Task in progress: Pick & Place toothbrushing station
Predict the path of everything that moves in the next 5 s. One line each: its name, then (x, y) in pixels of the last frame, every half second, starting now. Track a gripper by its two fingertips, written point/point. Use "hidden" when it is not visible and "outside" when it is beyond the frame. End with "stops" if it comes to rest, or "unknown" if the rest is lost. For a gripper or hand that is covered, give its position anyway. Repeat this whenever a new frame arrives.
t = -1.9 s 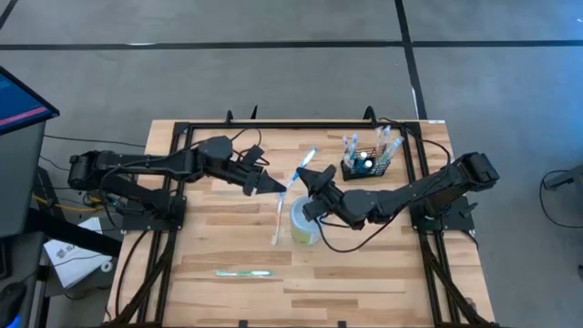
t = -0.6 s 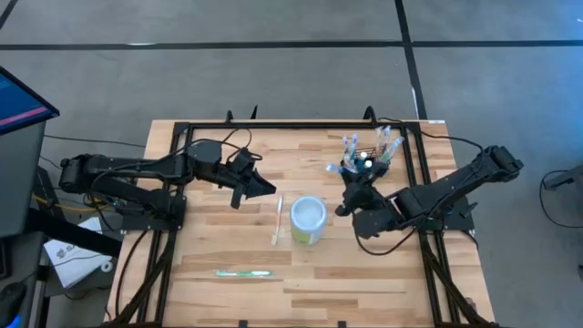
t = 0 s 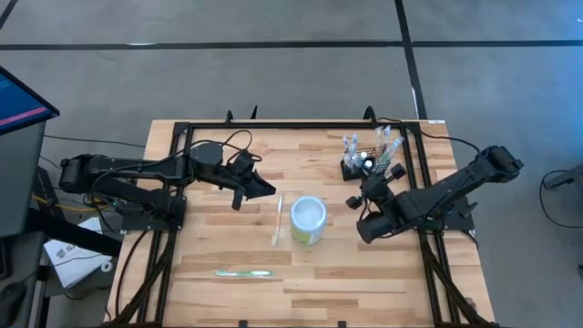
blue and white toothbrush: (364, 170) (367, 167) (369, 163) (367, 160) (363, 158) (359, 155) (357, 154) (357, 154) (358, 157) (357, 158) (354, 159)
robot's right gripper: (360, 165)/(360, 165) (365, 164)/(365, 164) (369, 164)/(369, 164) (360, 160)/(360, 160) (344, 151)/(344, 151) (356, 154)/(356, 154) (358, 153)/(358, 153) (356, 153)/(356, 153) (359, 157)/(359, 157) (355, 160)/(355, 160) (351, 163)/(352, 162)

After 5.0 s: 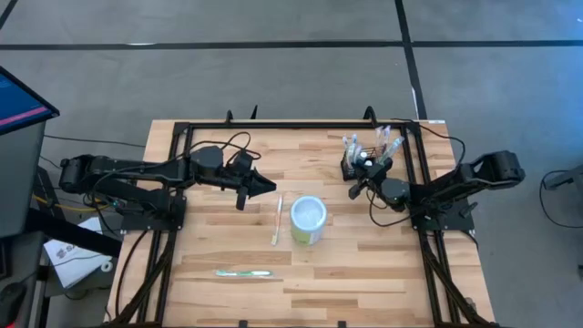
robot's left gripper: (276, 186)/(276, 188) (276, 186)/(276, 188) (276, 186)/(276, 188) (276, 185)/(276, 187) (274, 199)/(274, 201) (260, 234)/(260, 237) (261, 235)/(262, 238) (273, 234)/(274, 237) (281, 219)/(282, 222) (280, 219)/(281, 221) (272, 208)/(274, 210)
robot's right gripper: (352, 163)/(352, 162) (351, 164)/(352, 163) (350, 167)/(354, 163) (347, 169)/(355, 162) (353, 174)/(360, 166) (359, 181)/(366, 174) (364, 187)/(372, 179) stops

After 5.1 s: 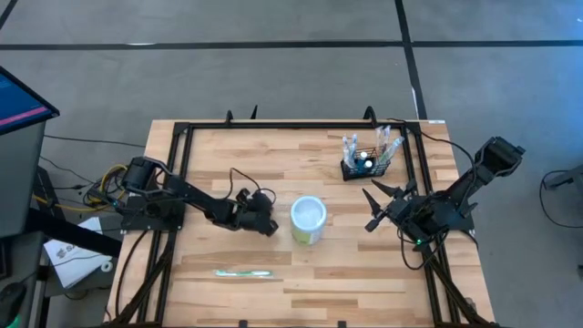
orange and white toothbrush: hidden hidden hidden hidden (264, 211) (262, 211) (262, 211) (262, 211) (261, 209) (262, 200) (264, 187)
robot's left gripper: (270, 205)/(271, 207) (271, 201)/(273, 204) (261, 211)/(260, 214) (259, 222)/(257, 228) (263, 223)/(260, 232) (264, 226)/(260, 235) (267, 226)/(263, 234) (270, 227)/(267, 236) (270, 228)/(267, 235) (271, 226)/(271, 226) (273, 202)/(273, 202)

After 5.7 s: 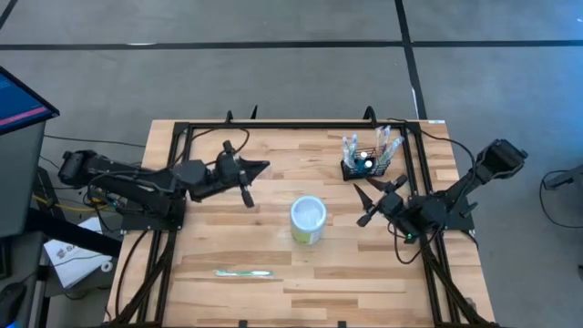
orange and white toothbrush: (268, 168) (294, 168) (319, 169) (327, 171) (330, 172) (334, 173) (349, 168) (370, 159) (388, 151) (394, 147) (392, 146)
robot's left gripper: (269, 162)/(269, 162) (284, 158)/(284, 158) (319, 164)/(319, 164) (329, 167)/(329, 167) (332, 171)/(332, 171) (331, 168)/(331, 168) (317, 163)/(317, 163) (290, 170)/(290, 170) stops
robot's right gripper: (354, 185)/(362, 177) (347, 179)/(354, 171) (335, 180)/(341, 171) (330, 182)/(336, 172) (329, 176)/(332, 169) (331, 174)/(331, 174) (347, 168)/(347, 168) (370, 158)/(370, 158) (390, 148)/(390, 148) (395, 143)/(395, 143) (393, 142)/(393, 142)

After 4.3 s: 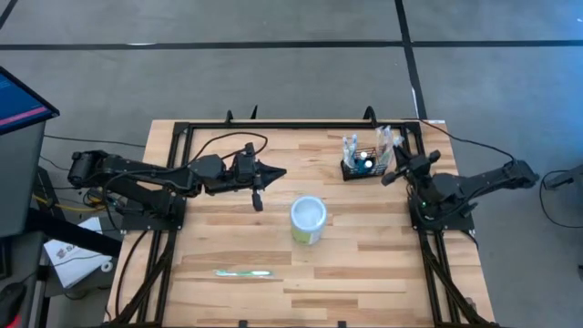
robot's left gripper: (286, 171)/(286, 171) (286, 171)/(286, 171) (286, 171)/(286, 171) (286, 171)/(286, 171) (286, 171)/(286, 171) (286, 171)/(286, 171) (286, 172)/(286, 172) (278, 188)/(278, 188) (262, 234)/(262, 234) (255, 261)/(254, 267) (252, 269)/(252, 275)
robot's right gripper: (395, 146)/(395, 146) (395, 140)/(395, 140) (389, 145)/(389, 145) (388, 149)/(388, 149) (388, 152)/(388, 152) (386, 152)/(389, 151) (381, 155)/(387, 152) (382, 156)/(392, 150) (377, 170)/(384, 163) (377, 179)/(381, 171) (373, 186)/(377, 177)

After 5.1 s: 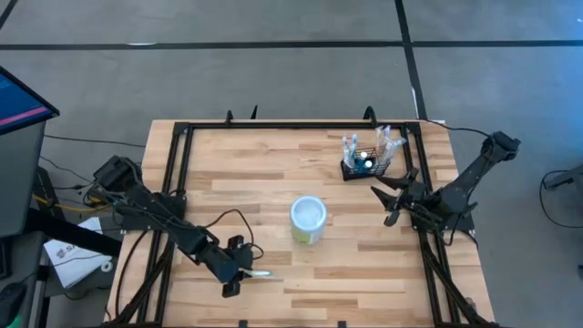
green and white toothbrush: (244, 273) (244, 273) (244, 273) (243, 274) (242, 274) (246, 265) (260, 245) (276, 221) (292, 194) (302, 184) (301, 185)
robot's left gripper: (251, 270)/(251, 276) (242, 268)/(242, 274) (239, 269)/(240, 279) (232, 270)/(233, 278) (228, 276)/(228, 277) (234, 274)/(234, 274) (249, 248)/(249, 248) (267, 230)/(267, 230) (287, 199)/(287, 199) (295, 195)/(295, 195) (295, 196)/(295, 196)
robot's right gripper: (372, 187)/(376, 178) (366, 191)/(371, 181) (361, 189)/(367, 180) (361, 189)/(367, 180) (361, 190)/(367, 180) (360, 194)/(365, 184) (358, 197)/(363, 187) (345, 199)/(351, 189) (324, 196)/(329, 186) (310, 191)/(313, 183) (302, 188)/(304, 181)

